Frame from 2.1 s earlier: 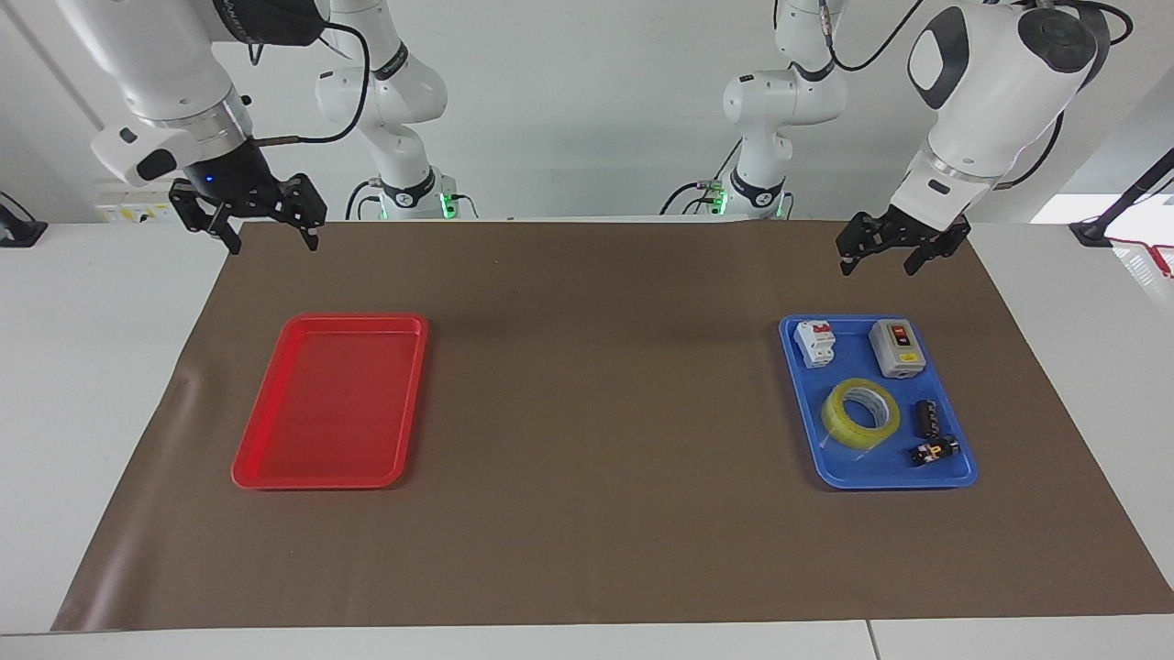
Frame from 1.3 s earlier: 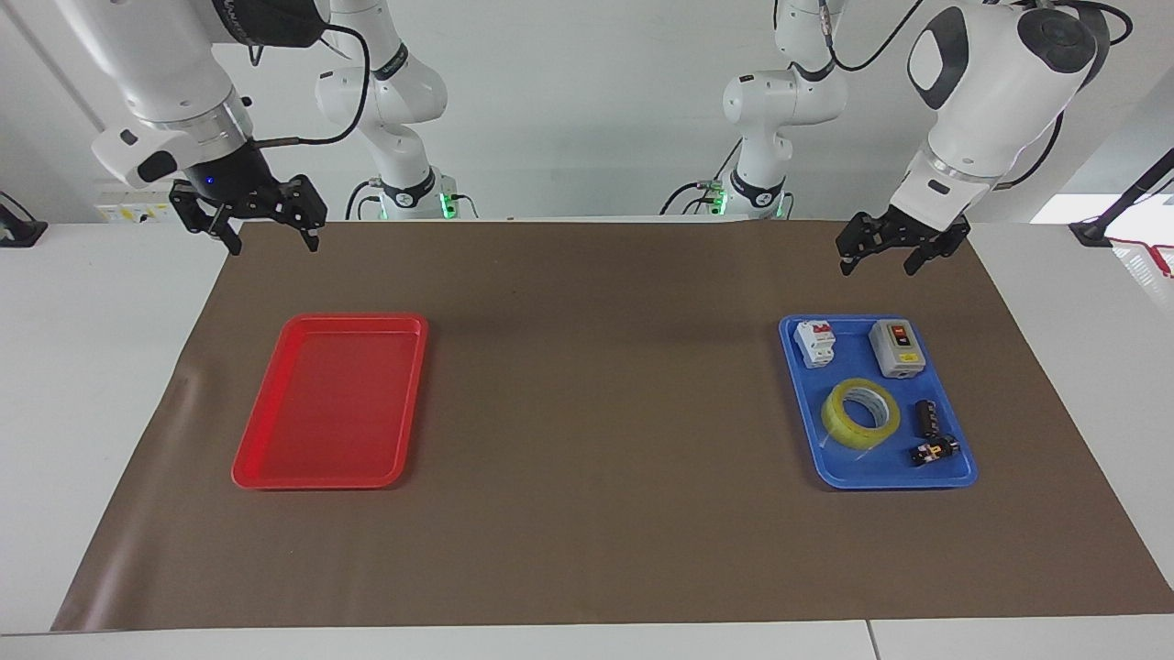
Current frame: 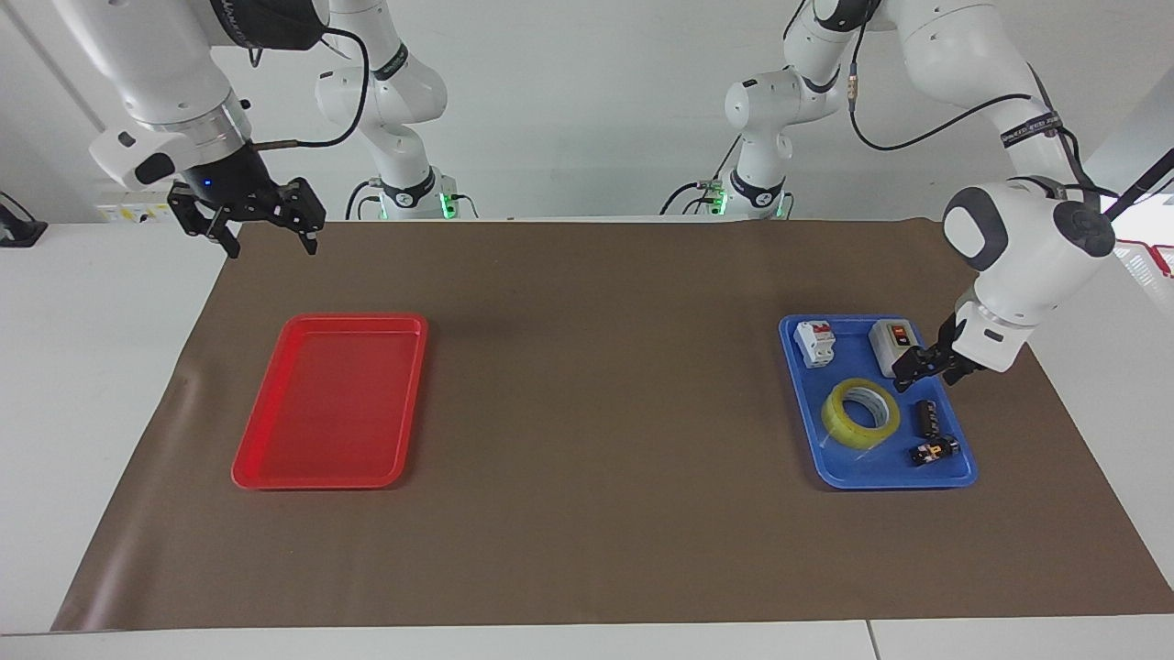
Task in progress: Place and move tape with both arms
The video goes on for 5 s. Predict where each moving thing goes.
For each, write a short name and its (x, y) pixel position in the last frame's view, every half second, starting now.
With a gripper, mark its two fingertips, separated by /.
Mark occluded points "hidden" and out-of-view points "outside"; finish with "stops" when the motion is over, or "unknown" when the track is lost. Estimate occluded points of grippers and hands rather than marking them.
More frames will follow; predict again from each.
yellow tape roll: (860, 412) (860, 412) (860, 412) (860, 411) (858, 409) (812, 388) (634, 386) (586, 389) stops
robot's left gripper: (904, 389)/(951, 381) (879, 402)/(921, 396) (878, 408)/(910, 402) (874, 409)/(903, 403) (880, 407)/(890, 405) (839, 382)/(851, 379) (640, 374)/(650, 369) (603, 380)/(613, 376) (604, 383)/(614, 377) (605, 389)/(646, 366) (750, 343)/(800, 321)

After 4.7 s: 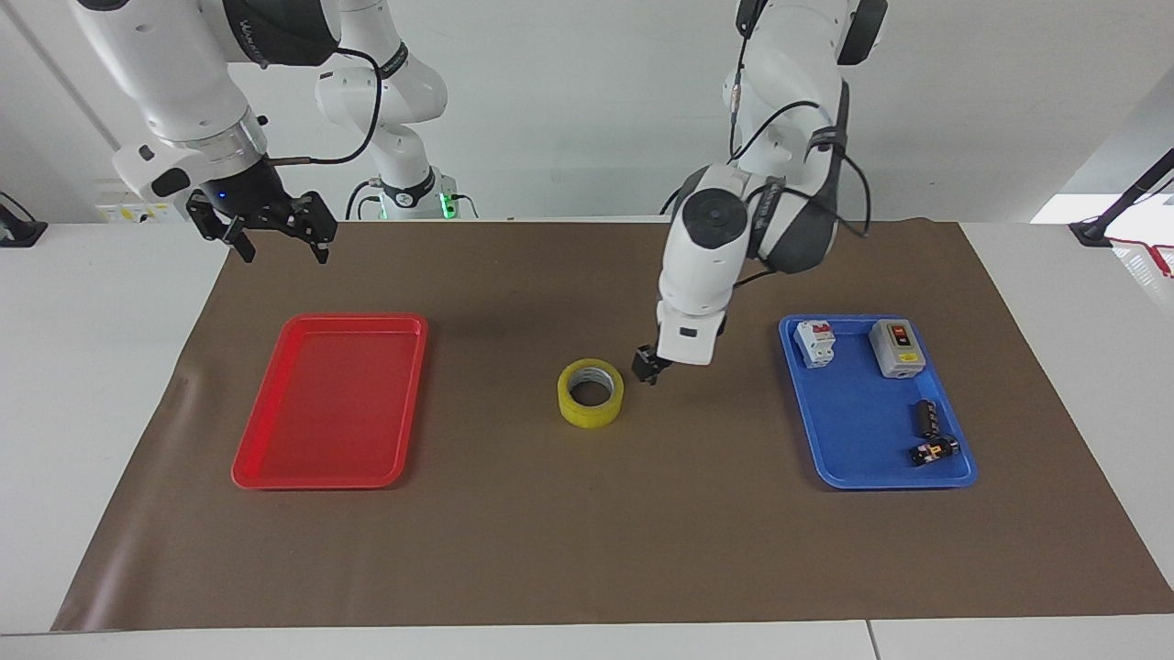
yellow tape roll: (591, 392) (591, 392) (591, 392) (591, 392) (591, 392) (587, 392) (480, 366) (349, 380) (343, 380) stops
robot's left gripper: (653, 380)/(697, 353) (801, 313)/(855, 296) (857, 253)/(916, 249) stops
robot's right gripper: (252, 256)/(320, 257) (306, 284)/(372, 281) (479, 361)/(537, 360) (533, 405)/(585, 397) (544, 410)/(587, 399) (560, 408)/(571, 405) (450, 381)/(463, 379) (309, 397)/(323, 393) stops

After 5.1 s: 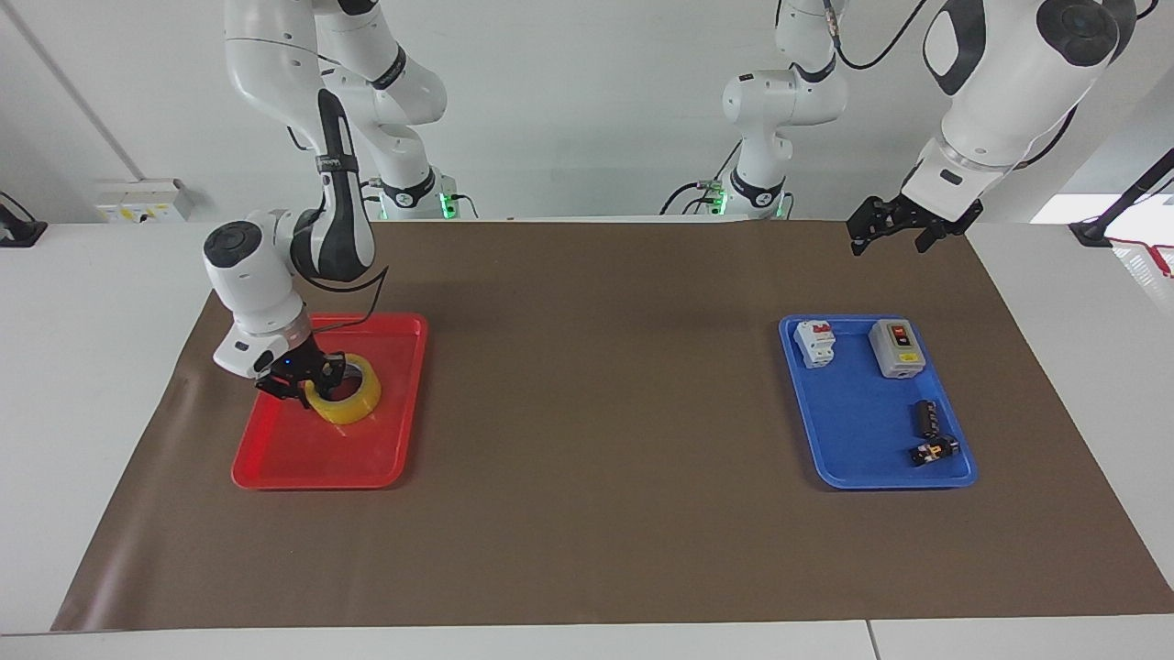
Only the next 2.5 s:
robot's right gripper: (307, 406)/(325, 401) (264, 375)/(323, 366) (227, 264)/(294, 266) (207, 240)/(275, 251) (216, 239)/(284, 249) (222, 233)/(289, 242)

